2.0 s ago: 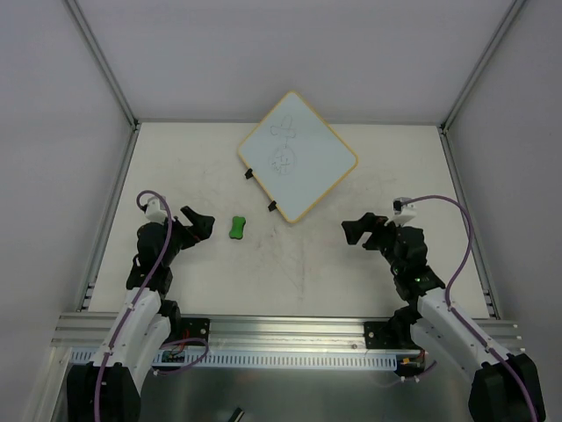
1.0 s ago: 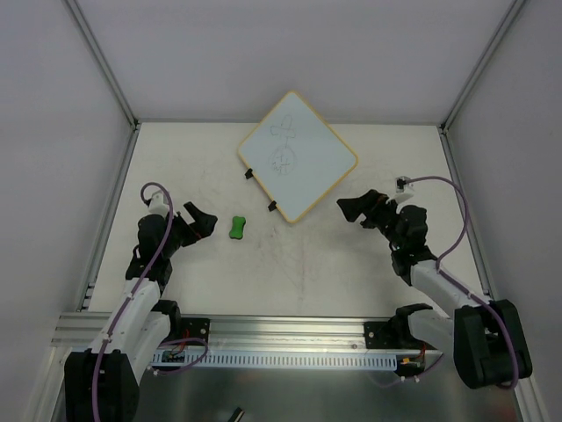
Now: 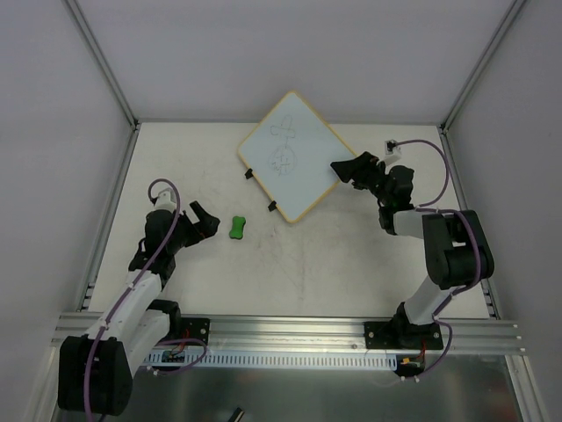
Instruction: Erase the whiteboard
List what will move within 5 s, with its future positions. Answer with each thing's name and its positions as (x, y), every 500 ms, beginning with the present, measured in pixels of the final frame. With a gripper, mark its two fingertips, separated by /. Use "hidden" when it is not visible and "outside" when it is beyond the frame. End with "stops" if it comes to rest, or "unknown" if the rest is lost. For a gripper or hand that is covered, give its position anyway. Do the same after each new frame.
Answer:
green bone-shaped eraser: (237, 228) (237, 228) (237, 228) (237, 228) (237, 228) (237, 228) (236, 228) (243, 211) (249, 161) (259, 115) (264, 113)
left gripper: (220, 220)/(214, 235) (231, 212)/(226, 222) (245, 216)/(231, 220) (247, 226)/(229, 225) (245, 229)/(230, 228) (244, 228)/(231, 227) (242, 228)/(232, 227) (248, 211)/(238, 211) (253, 159)/(245, 164) (261, 110)/(256, 119) (266, 109)/(261, 118)

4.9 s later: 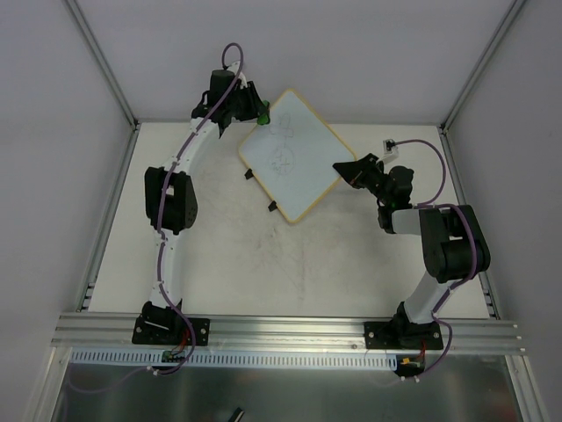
green bone-shaped eraser: (263, 113) (266, 116) (273, 118) (278, 117) (284, 117) (290, 118) (291, 117) (259, 122) (268, 115) (288, 112) (298, 113)
left gripper: (266, 108)/(261, 117) (268, 112)/(263, 120) (276, 114)/(271, 122) (281, 113)/(276, 121) (286, 113)/(281, 122) (291, 113)/(287, 122) (293, 113)/(289, 121) (262, 118)/(256, 127) (270, 111)/(265, 120) (290, 107)/(285, 116) (299, 109)/(295, 118)

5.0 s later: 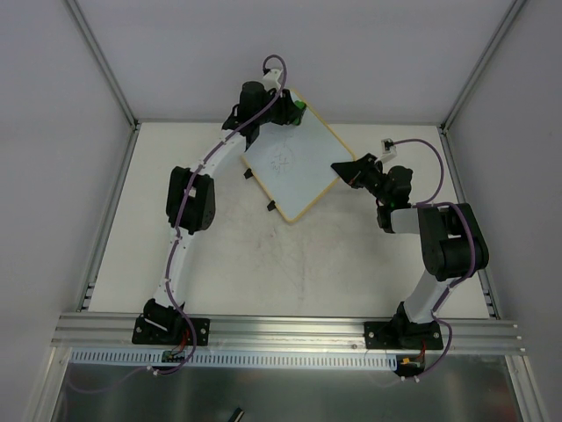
green bone-shaped eraser: (299, 113) (287, 112) (270, 117) (266, 123) (273, 127) (298, 128) (313, 135) (316, 142) (295, 139) (277, 145) (260, 150)
left gripper: (299, 109)/(295, 118) (288, 107)/(284, 116) (272, 113)/(267, 121) (268, 119)/(263, 127) (275, 123)/(270, 131) (299, 124)/(295, 132) (314, 131)/(310, 140) (318, 138)/(313, 147) (296, 136)/(291, 145) (278, 140)/(274, 149) (261, 145)/(257, 153)

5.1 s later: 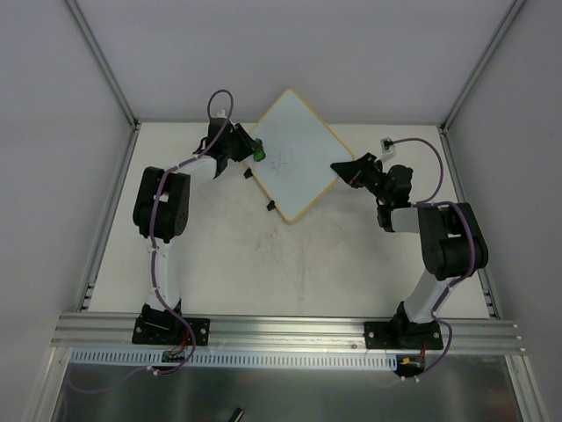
green bone-shaped eraser: (258, 150) (269, 150) (299, 154) (309, 157) (313, 160) (301, 159) (274, 160) (265, 162) (270, 165) (290, 171) (311, 177)
left gripper: (259, 145)/(255, 154) (270, 146)/(265, 155) (300, 150)/(295, 159) (310, 153)/(305, 162) (314, 155)/(309, 164) (302, 155)/(297, 163) (276, 156)/(271, 164) (266, 157)/(261, 165) (271, 161)/(266, 169) (291, 167)/(287, 175) (312, 172)/(307, 181)

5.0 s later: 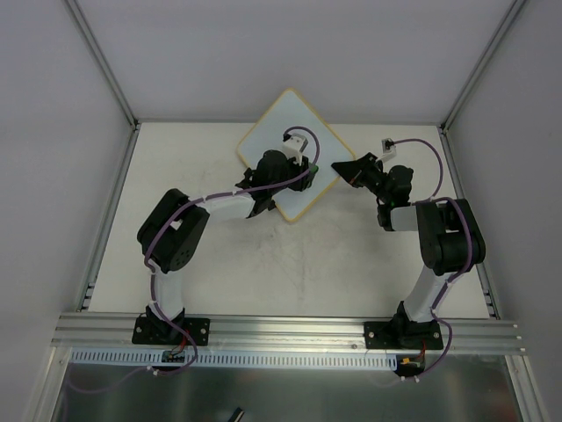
green bone-shaped eraser: (311, 177) (309, 175) (285, 174) (268, 176) (253, 187) (239, 184) (209, 215) (208, 227) stops
left gripper: (312, 172)/(307, 181) (310, 171)/(306, 180) (287, 170)/(282, 178) (269, 172)/(264, 180) (254, 183)/(249, 190) (241, 182)/(234, 188) (213, 213)/(204, 218) (214, 222)/(201, 228) stops
right gripper: (331, 164)/(341, 175) (331, 164)/(341, 175) (330, 164)/(341, 175) (330, 164)/(341, 175) (330, 164)/(341, 175) (330, 164)/(341, 175) (330, 164)/(341, 175) (329, 164)/(340, 174) (326, 165)/(340, 179) (320, 167)/(338, 184) (330, 173)/(347, 191)

